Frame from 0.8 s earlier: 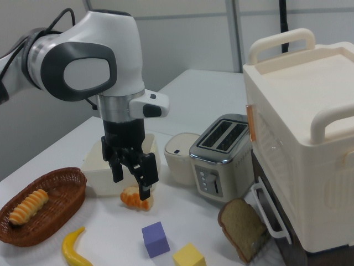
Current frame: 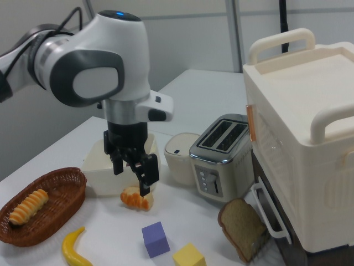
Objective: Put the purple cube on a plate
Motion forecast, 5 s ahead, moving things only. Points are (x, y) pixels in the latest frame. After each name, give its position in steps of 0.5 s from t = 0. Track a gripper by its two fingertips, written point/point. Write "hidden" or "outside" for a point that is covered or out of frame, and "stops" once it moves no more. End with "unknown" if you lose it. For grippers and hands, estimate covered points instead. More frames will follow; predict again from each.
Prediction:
gripper: (144, 194)/(120, 174) (151, 195)/(127, 175) (177, 195)/(152, 181) (174, 199)/(146, 200) (173, 205)/(146, 210) (167, 215)/(139, 220) (164, 225)/(137, 231) (169, 232)/(149, 235) (166, 228)/(152, 229) (173, 227)/(138, 230) (167, 230)/(135, 233)

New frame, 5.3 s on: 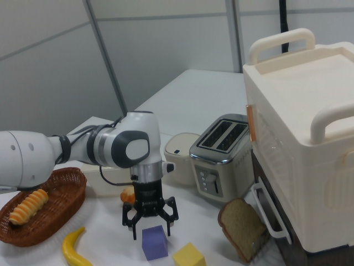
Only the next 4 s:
purple cube: (155, 243) (169, 244) (183, 245) hidden hidden hidden hidden hidden hidden
gripper: (168, 235)/(137, 239) (164, 246)/(143, 250) (185, 236)/(164, 239) outside outside outside (194, 237)/(161, 222) (159, 202)/(138, 187) (157, 196)/(144, 177)

